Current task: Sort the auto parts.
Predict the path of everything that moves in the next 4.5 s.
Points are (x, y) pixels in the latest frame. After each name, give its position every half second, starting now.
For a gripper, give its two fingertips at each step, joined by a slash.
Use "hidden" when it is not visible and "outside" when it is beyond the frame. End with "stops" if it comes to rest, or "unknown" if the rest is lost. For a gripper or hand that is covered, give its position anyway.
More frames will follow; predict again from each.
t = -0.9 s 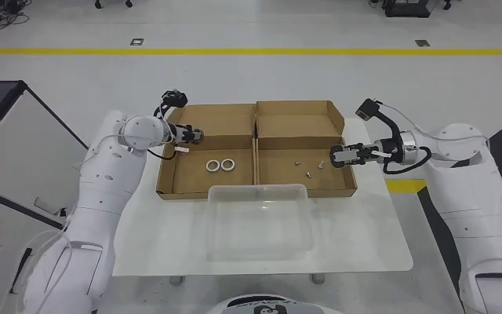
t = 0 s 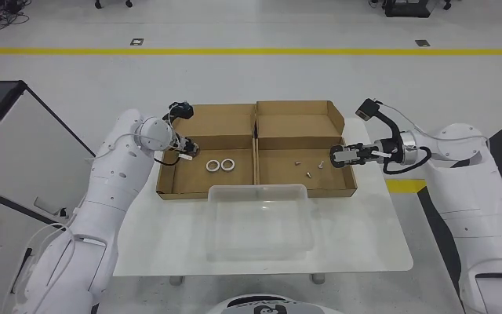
metal flange hub: (194, 150) (194, 163) (194, 167) stops
robot's left gripper: (188, 148)/(193, 149) (190, 160)/(194, 162) (189, 164)/(194, 165) (182, 159)/(202, 166) (177, 146)/(210, 159) (195, 147)/(215, 170) (186, 149)/(192, 190) (184, 155)/(183, 205) stops

